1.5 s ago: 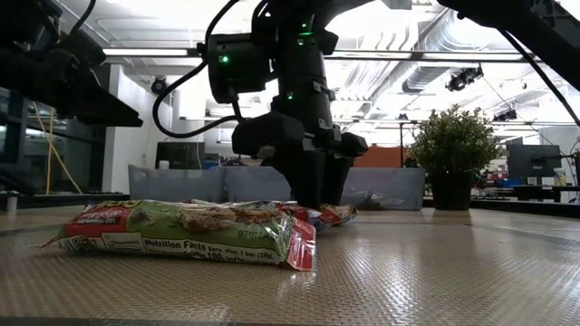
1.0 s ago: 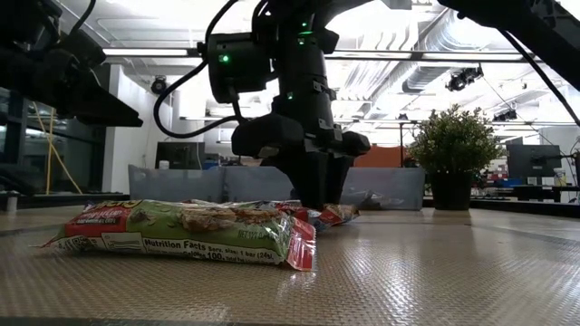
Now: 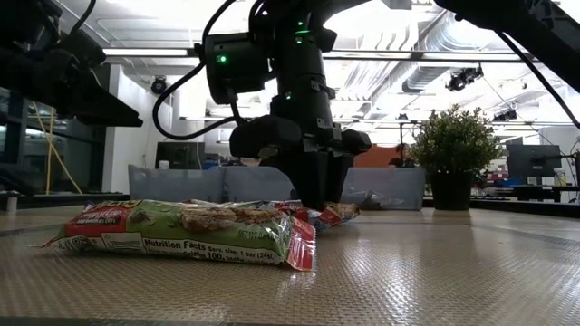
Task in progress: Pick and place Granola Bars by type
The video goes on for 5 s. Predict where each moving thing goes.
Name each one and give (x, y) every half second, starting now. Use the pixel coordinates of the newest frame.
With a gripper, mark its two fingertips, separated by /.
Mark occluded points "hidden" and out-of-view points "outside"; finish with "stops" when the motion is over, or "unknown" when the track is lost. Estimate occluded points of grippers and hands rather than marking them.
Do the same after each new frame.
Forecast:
orange and red granola bar: (324, 215) (275, 149) (225, 83) (186, 30) hidden hidden (317, 49) (353, 94) (362, 109) (364, 126) (364, 137)
robot's right gripper: (320, 223)/(329, 221) (308, 190)/(317, 189) (234, 96)/(244, 100) (164, 6)/(173, 16) outside outside (315, 58)/(321, 58) (356, 104)/(360, 103) (368, 117)/(369, 117) (374, 141)/(374, 142) (384, 157)/(383, 158)

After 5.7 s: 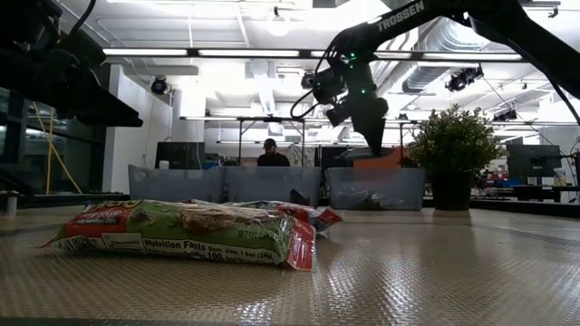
orange and red granola bar: (364, 153) (364, 153) (366, 168) (372, 195) stops
robot's right gripper: (381, 157)/(380, 158) (380, 157)/(380, 158) (379, 157)/(379, 158) (379, 157)/(379, 159) (333, 133)/(336, 140) (261, 41)/(261, 63) (247, 82)/(254, 93) (286, 153)/(294, 158) (276, 168)/(285, 170) (271, 165)/(281, 170) (260, 177)/(272, 183)

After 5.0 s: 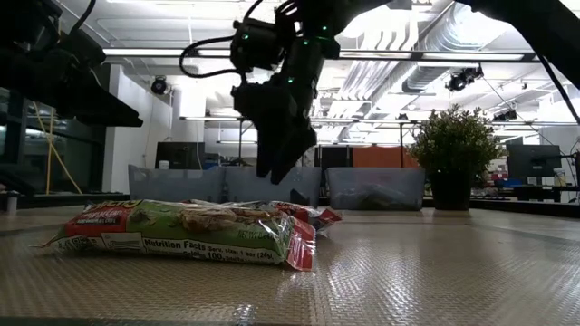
blue granola bar: hidden hidden hidden hidden hidden hidden hidden hidden (284, 197) (233, 172) (168, 116)
robot's right gripper: (260, 177)/(272, 183) (266, 203)/(278, 204) (267, 221)/(283, 220) (266, 226)/(283, 228) (270, 236)/(287, 234) (274, 237)/(286, 235) (276, 237)/(286, 235) (279, 236)/(285, 235) (273, 203)/(278, 203) (228, 180)/(234, 183) (157, 109)/(162, 119)

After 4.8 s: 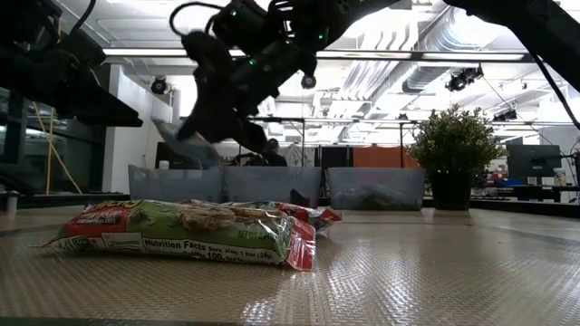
blue granola bar: (186, 144) hidden hidden hidden hidden (349, 59) (365, 112) (367, 140) (368, 159) (370, 169) (372, 178)
robot's right gripper: (177, 137)/(182, 145) (139, 23)/(142, 36) outside outside outside (346, 61)/(352, 61) (362, 119)/(365, 118) (370, 145)/(370, 144) (376, 164)/(374, 164) (379, 175)/(377, 175) (381, 175)/(379, 175)

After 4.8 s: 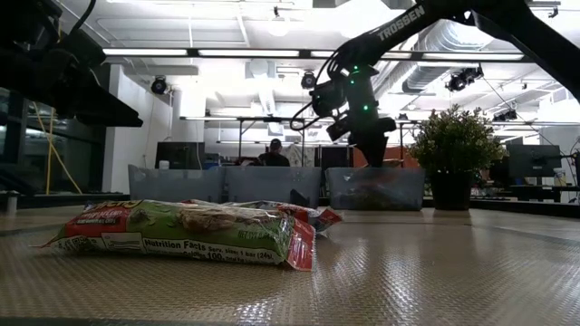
blue granola bar: (371, 169) (373, 187) stops
robot's right gripper: (381, 174)/(379, 175) (378, 175)/(377, 175) (351, 156)/(354, 157) (287, 108)/(293, 116) (234, 49)/(239, 66) (248, 90)/(252, 109) (247, 174)/(264, 184) (233, 186)/(256, 192) (227, 213)/(253, 216) (241, 231)/(267, 228) (251, 232)/(279, 229)

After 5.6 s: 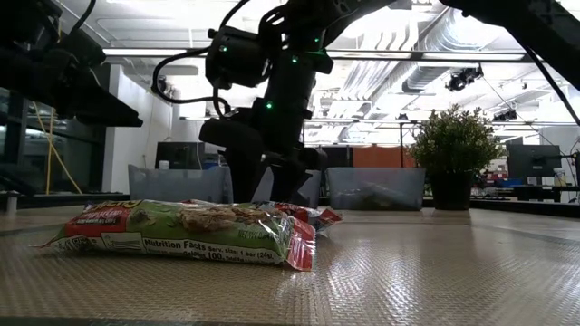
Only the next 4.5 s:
dark shiny granola bar: hidden hidden hidden hidden hidden hidden (228, 200) (228, 199) (214, 190) (179, 159)
green and red granola bar: (234, 209) (234, 209) (234, 209) (234, 209) (234, 209) (234, 209) (229, 202) (228, 201) (225, 199) (220, 196)
robot's right gripper: (248, 233)/(278, 231) (236, 230)/(267, 231) (236, 231)/(266, 232) (240, 231)/(262, 231) (243, 231)/(260, 231) (238, 223)/(252, 224) (202, 202)/(216, 207) (205, 201)/(213, 204) (192, 189)/(199, 193) (154, 147)/(160, 153)

